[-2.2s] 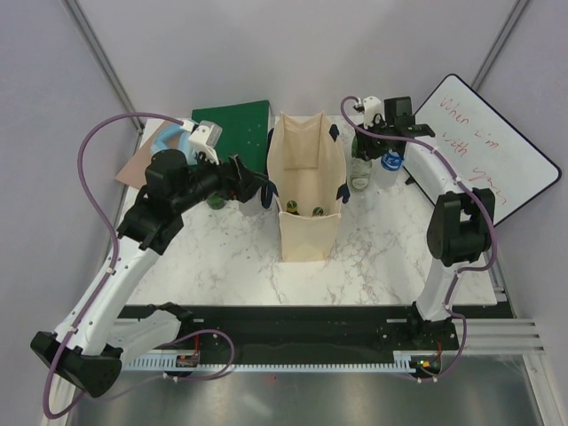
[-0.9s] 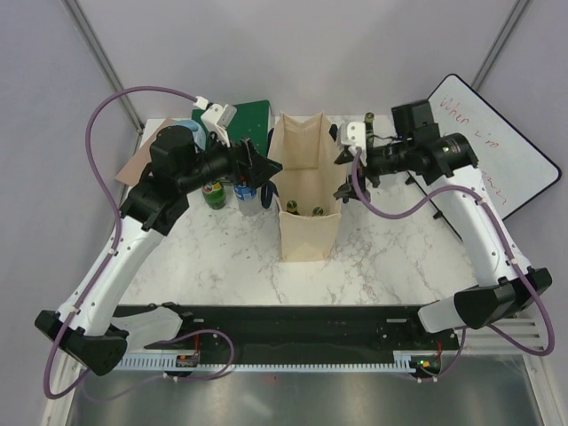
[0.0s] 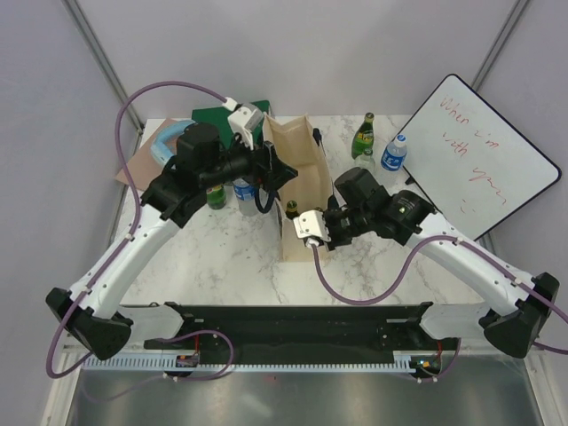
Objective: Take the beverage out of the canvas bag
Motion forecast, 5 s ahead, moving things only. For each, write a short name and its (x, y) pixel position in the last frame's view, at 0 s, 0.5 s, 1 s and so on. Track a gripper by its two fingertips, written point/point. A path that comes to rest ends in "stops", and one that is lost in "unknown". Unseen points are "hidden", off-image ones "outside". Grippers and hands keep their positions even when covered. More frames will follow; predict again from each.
green glass bottle with yellow label: (294, 230) (294, 230) hidden hidden hidden hidden (300, 199) (302, 190) stops
robot's left gripper: (277, 159)/(297, 172) (296, 179)/(314, 194) (285, 192)/(305, 205) (287, 199)/(304, 210) (290, 208)/(294, 211) (293, 195)/(296, 197) (297, 181)/(302, 184) (298, 172)/(303, 175) (295, 167)/(300, 169) (291, 166)/(296, 168) (289, 165)/(295, 166)
robot's right gripper: (312, 241)/(312, 240) (312, 243)/(310, 237) (310, 247)/(307, 231) (322, 241)/(320, 214) (324, 240)/(323, 212) (325, 237)/(324, 210) (325, 237)/(324, 209) (319, 223)/(325, 193) (300, 193)/(312, 167) (288, 177)/(302, 154) (285, 180)/(297, 159)

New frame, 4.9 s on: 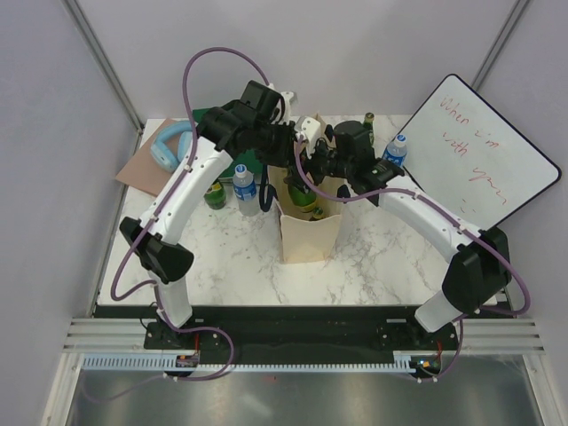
green glass bottle with yellow label: (302, 191) (302, 188) (301, 192) (301, 195) (306, 176) (315, 153) (340, 144) (386, 162) (393, 201) (398, 208) (400, 205)
robot's left gripper: (289, 165)/(295, 166) (287, 162)/(293, 162) (282, 156)/(295, 155) (273, 137)/(290, 135) (263, 152)/(280, 150) (261, 166)/(278, 166) (264, 164)/(281, 165) (268, 161)/(288, 163) (267, 156)/(290, 158) (267, 164)/(289, 166) (269, 167)/(290, 169)
robot's right gripper: (285, 180)/(298, 158) (284, 177)/(290, 166) (281, 178)/(289, 167) (288, 182)/(296, 173) (293, 161)/(302, 153) (306, 126)/(315, 119) (339, 109)/(349, 103) (380, 129)/(392, 123) (390, 190)/(399, 186) (394, 188)/(403, 185) (386, 180)/(415, 167)

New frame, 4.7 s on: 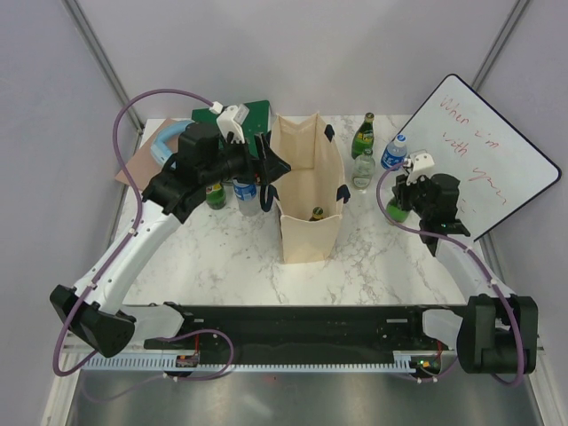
dark green glass bottle: (316, 234) (316, 234) (316, 234) hidden hidden hidden hidden hidden hidden (311, 216) (311, 193)
robot's left gripper: (267, 165)/(289, 167) (268, 168)/(290, 172) (262, 166)/(283, 175) (276, 164)/(296, 178) (301, 183)/(314, 205) (314, 195)/(327, 215) (308, 196)/(324, 210) (310, 207)/(325, 219) (312, 209)/(325, 220) (314, 210)/(319, 214) (314, 176)/(320, 181)
robot's right gripper: (394, 188)/(403, 184) (376, 176)/(400, 152) (336, 234)/(331, 201) (320, 231)/(319, 229) (318, 252)/(318, 252) (318, 246)/(318, 246) (320, 245)/(320, 245) (320, 245)/(320, 245) (321, 245)/(321, 245) (321, 246)/(321, 243) (323, 250)/(325, 217)

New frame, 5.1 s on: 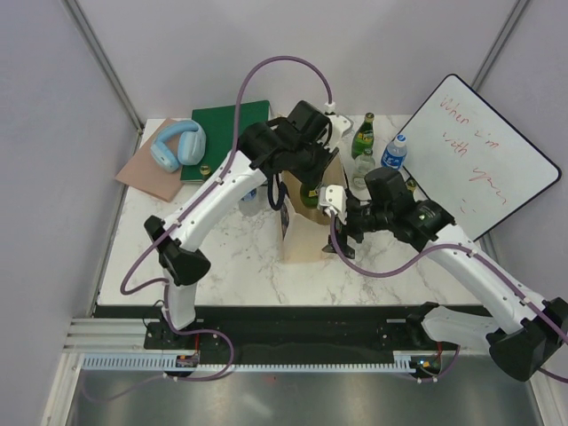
beige canvas bag: (308, 191) (308, 191) (308, 191) (308, 191) (308, 191) (308, 191) (308, 191) (308, 191) (307, 194) (308, 204) (308, 208)
dark green glass bottle: (311, 189) (291, 172) (259, 176) (228, 203) (217, 215) stops
robot's left gripper: (313, 174)/(319, 179) (292, 145)/(300, 151) (255, 135)/(264, 140) (219, 181)/(227, 184) (209, 192)/(217, 193) (211, 195)/(219, 196) (195, 180)/(226, 181) (236, 171)/(257, 172) (278, 193)/(298, 192) (291, 205)/(291, 205) (284, 217)/(285, 217)
robot's right gripper: (323, 248)/(326, 215) (322, 228)/(331, 197) (320, 213)/(332, 184) (315, 204)/(328, 175) (314, 203)/(327, 174) (314, 203)/(327, 174) (313, 203)/(325, 174) (311, 213)/(311, 204) (312, 235)/(312, 231) (316, 252)/(314, 244) (314, 256)/(310, 242)

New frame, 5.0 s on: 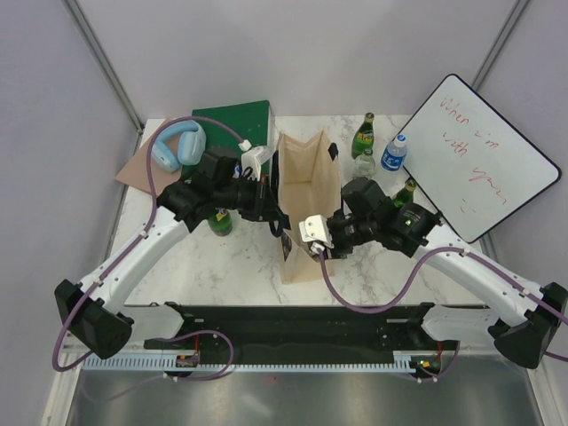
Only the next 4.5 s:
beige canvas bag: (308, 208) (303, 209) (300, 211) (297, 215) (299, 218) (300, 219) (299, 213) stops
robot's left gripper: (283, 217)/(284, 218) (280, 224)/(282, 225) (277, 222)/(279, 223) (276, 213)/(277, 214) (269, 212)/(278, 216) (263, 206)/(275, 212) (244, 192)/(264, 201) (195, 176)/(229, 177) (178, 169)/(214, 166) (172, 173)/(208, 169)
robot's right gripper: (314, 255)/(310, 240) (319, 234)/(318, 222) (309, 259)/(308, 257) (302, 282)/(300, 280) (313, 291)/(310, 286) (323, 298)/(315, 280) (308, 209)/(324, 177) (343, 146)/(377, 141) (399, 130)/(438, 131) (417, 127)/(457, 132)

